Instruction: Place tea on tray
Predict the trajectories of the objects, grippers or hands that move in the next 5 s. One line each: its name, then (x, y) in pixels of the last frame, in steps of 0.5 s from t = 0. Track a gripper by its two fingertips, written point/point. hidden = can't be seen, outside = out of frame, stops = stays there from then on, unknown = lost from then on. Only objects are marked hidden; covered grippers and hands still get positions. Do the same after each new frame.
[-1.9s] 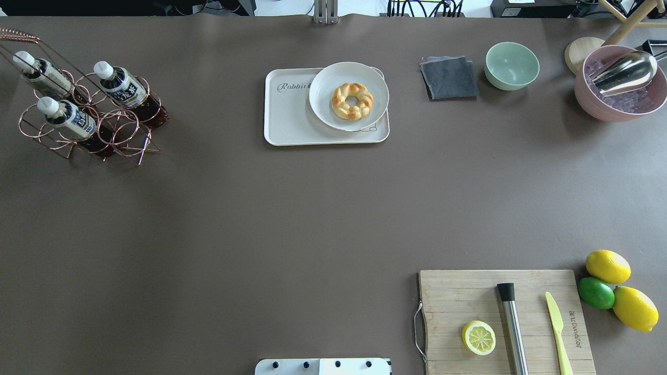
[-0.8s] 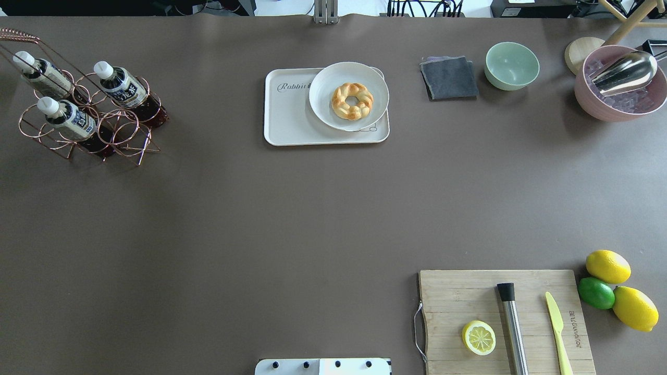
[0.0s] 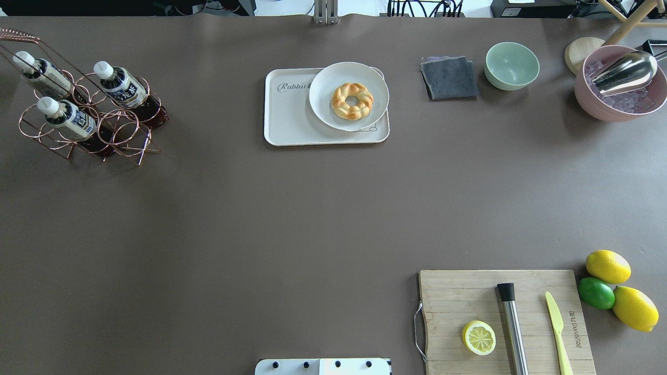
robot's left gripper: outside outside outside outside outside outside outside/(47, 76) (21, 83)/(66, 89) (31, 98)/(73, 103) (39, 102)/(75, 107) (51, 104)/(71, 106)

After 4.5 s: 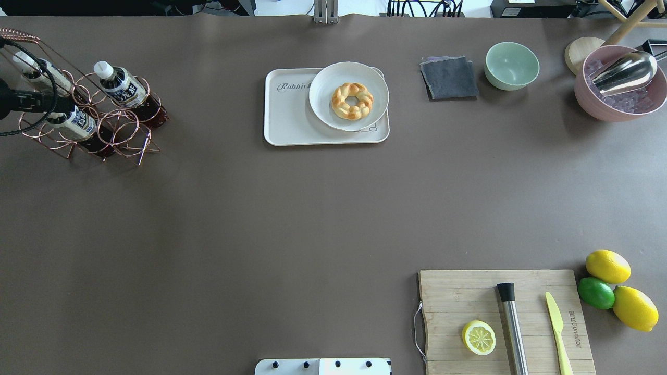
dark tea bottle with white cap: (79, 127) (82, 127) (71, 113) (62, 97) (88, 98) (162, 115) (233, 140) (294, 172) hidden (320, 199) (320, 199)
dark tea bottle with white cap: (55, 84) (55, 88) (56, 95) (57, 101) stops
robot's left gripper: (39, 102)/(75, 107) (52, 104)/(70, 106) (39, 92)/(54, 92) (5, 59)/(21, 59) (38, 61)/(55, 62) (173, 88)/(192, 88) (269, 134)/(288, 134) (306, 169)/(323, 169) (312, 177)/(329, 177) (298, 173)/(342, 173) (259, 140)/(308, 140)
robot's right gripper: outside outside outside outside outside outside outside outside outside outside (619, 106)/(658, 99)

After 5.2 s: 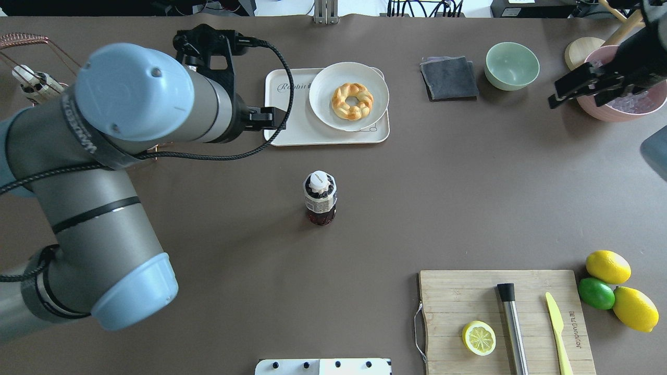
dark tea bottle with white cap: (320, 199) (320, 199) (320, 199) (320, 199) (320, 199) (320, 199) (320, 199) (319, 194) (307, 161) hidden hidden
robot's left gripper: (224, 122)/(273, 123) (116, 77)/(164, 81) (50, 69)/(95, 76) (35, 74)/(79, 81) (28, 78)/(72, 85) (22, 86)/(65, 93) (21, 88)/(63, 95) outside/(38, 104) outside outside outside
robot's right gripper: (549, 105)/(592, 102) (393, 146)/(440, 148) (316, 175)/(363, 177) (300, 191)/(341, 190) (298, 192)/(331, 191) (302, 188)/(331, 187) (309, 185)/(327, 184) (304, 163)/(322, 162) (283, 112)/(301, 112) (262, 68)/(279, 68) (263, 65)/(279, 65)

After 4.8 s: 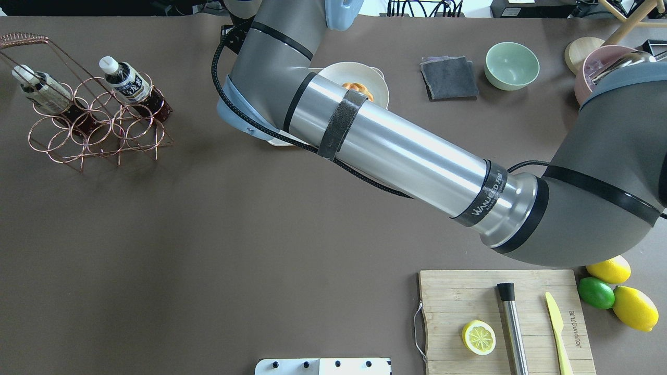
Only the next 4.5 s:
robot's right gripper: (264, 64)/(280, 64) (266, 65)/(282, 65) (269, 62)/(285, 62) (258, 50)/(300, 50) (350, 26)/(394, 24) (535, 48)/(574, 39) outside outside outside outside

